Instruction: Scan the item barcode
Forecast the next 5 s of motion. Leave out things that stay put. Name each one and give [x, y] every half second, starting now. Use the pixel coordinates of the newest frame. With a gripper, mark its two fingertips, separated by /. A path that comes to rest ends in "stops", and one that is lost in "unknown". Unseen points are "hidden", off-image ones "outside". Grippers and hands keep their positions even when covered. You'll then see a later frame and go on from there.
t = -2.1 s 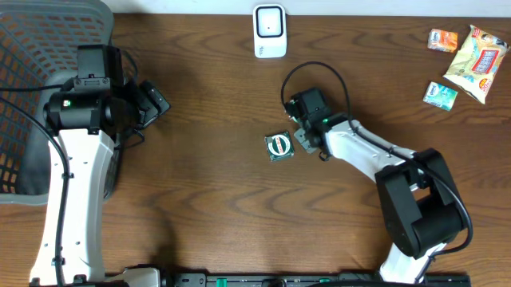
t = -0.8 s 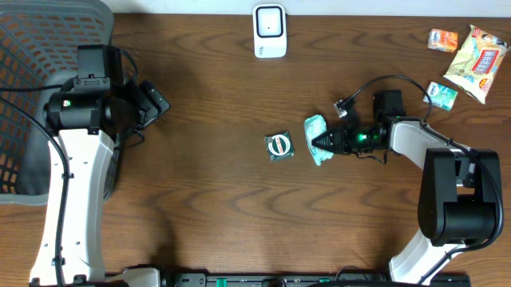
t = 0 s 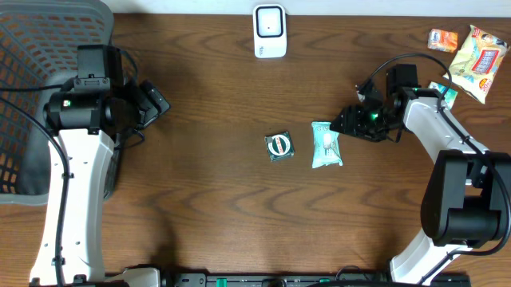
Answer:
light teal wrapped packet: [326, 144] [326, 144] [323, 139] [311, 63] [289, 29] [276, 32] [330, 34] [436, 61] [446, 66] stops
small teal tissue pack: [440, 96] [440, 96] [440, 96] [440, 96] [440, 96] [440, 96] [440, 96] [441, 99] [444, 105] stops
robot's right gripper: [333, 128]/[349, 133] [324, 140]/[340, 145] [324, 144]/[324, 144] [310, 53]/[310, 53] [273, 11]/[273, 11] [268, 33]/[268, 33] [341, 22]/[342, 22] [432, 33]/[459, 46] [356, 65]/[383, 75] [275, 124]/[305, 117] [263, 157]/[296, 143]

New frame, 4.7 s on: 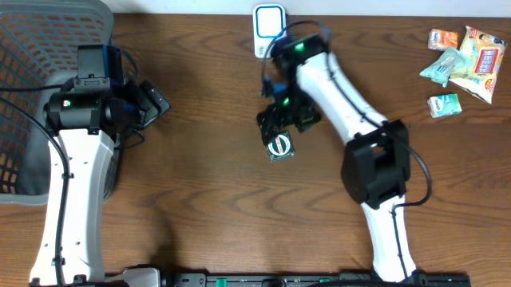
dark green square box with white ring: [279, 146] [279, 146] [287, 141] [295, 135] [303, 130] [306, 129] [308, 128] [308, 127] [298, 132] [291, 136] [291, 136]
robot's right gripper: [267, 144]/[299, 133] [267, 157]/[298, 143] [274, 159]/[301, 147] [294, 140]/[324, 127] [298, 136]/[329, 124] [300, 136]/[327, 125] [303, 141]/[325, 128] [304, 138]/[324, 128] [299, 143]/[317, 135] [275, 130]/[291, 118] [279, 131]/[306, 121]

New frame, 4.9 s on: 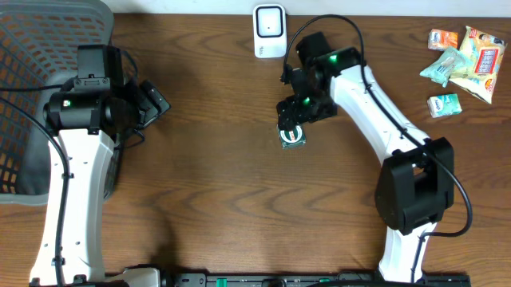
dark green square box with white ring: [291, 136] hidden hidden hidden hidden [285, 125] [282, 119] [284, 119] [296, 136] [302, 144] [302, 144]
robot's right gripper: [281, 127]/[307, 118] [278, 146]/[306, 134] [280, 144]/[303, 135] [286, 147]/[302, 142] [279, 138]/[293, 136] [284, 131]/[289, 128] [282, 126]/[284, 117] [283, 127]/[286, 118] [299, 138]/[313, 125] [298, 129]/[322, 129] [293, 132]/[326, 146]

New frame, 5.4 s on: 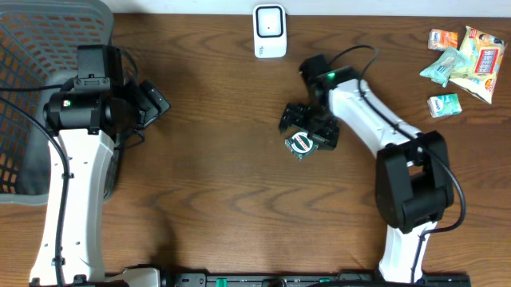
dark green square box with white ring: [302, 144] [302, 144] [302, 144] [300, 146] [296, 150] [293, 147] [265, 136] stops
robot's right gripper: [284, 133]/[317, 148] [290, 132]/[321, 150] [289, 140]/[317, 156] [291, 140]/[312, 153] [288, 145]/[307, 155] [282, 142]/[300, 152] [271, 123]/[281, 139] [277, 132]/[297, 145] [253, 117]/[282, 120] [246, 121]/[282, 123] [237, 129]/[273, 127]

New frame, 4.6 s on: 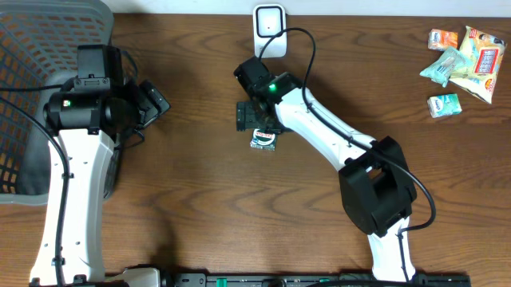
dark green square box with white ring: [264, 136] [264, 136] [264, 136] [264, 136] [266, 136] hidden [270, 137] [268, 131] hidden hidden [291, 120]
robot's right gripper: [245, 123]/[279, 124] [237, 129]/[273, 127] [238, 128]/[274, 126] [256, 113]/[273, 110] [252, 140]/[278, 119] [260, 151]/[279, 125] [264, 154]/[282, 129] [254, 133]/[280, 124] [281, 125]/[315, 115] [276, 128]/[303, 109] [264, 128]/[288, 105]

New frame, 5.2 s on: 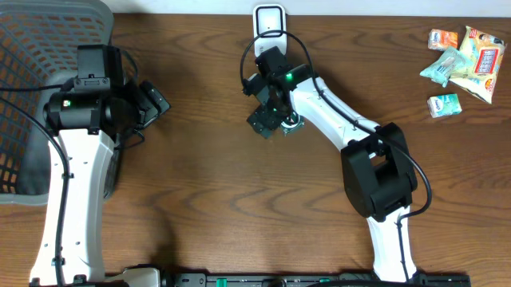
robot's right gripper: [256, 129]/[280, 105] [255, 134]/[272, 106] [253, 134]/[272, 106] [253, 134]/[272, 107] [253, 134]/[271, 107] [251, 135]/[270, 108] [250, 136]/[268, 108] [248, 135]/[266, 107] [242, 138]/[259, 110] [255, 129]/[274, 100] [280, 122]/[304, 97]

